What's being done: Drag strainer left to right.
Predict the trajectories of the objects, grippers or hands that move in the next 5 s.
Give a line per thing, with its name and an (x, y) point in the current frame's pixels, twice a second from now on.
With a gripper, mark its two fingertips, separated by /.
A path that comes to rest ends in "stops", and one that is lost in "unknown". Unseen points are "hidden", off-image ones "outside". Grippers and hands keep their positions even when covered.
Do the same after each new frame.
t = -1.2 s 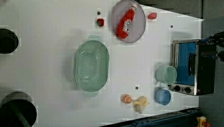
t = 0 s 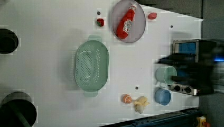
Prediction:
green oval strainer: (91, 66) (91, 66) (91, 66) (93, 67) (97, 68) (106, 69) (118, 69) (132, 66) (142, 64) (148, 64) (153, 65)
black robot gripper: (155, 63)/(170, 78) (102, 73)/(113, 91) (93, 65)/(99, 84) (91, 65)/(95, 81) (96, 65)/(99, 81) (106, 64)/(108, 80) (118, 63)/(119, 79) (130, 60)/(131, 75) (142, 59)/(143, 73) (148, 58)/(149, 73) (152, 59)/(155, 72)

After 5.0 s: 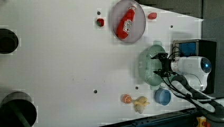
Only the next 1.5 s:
black robot gripper: (151, 58)/(153, 72) (171, 63)/(175, 77) (191, 67)/(197, 83) (209, 71)/(216, 88)

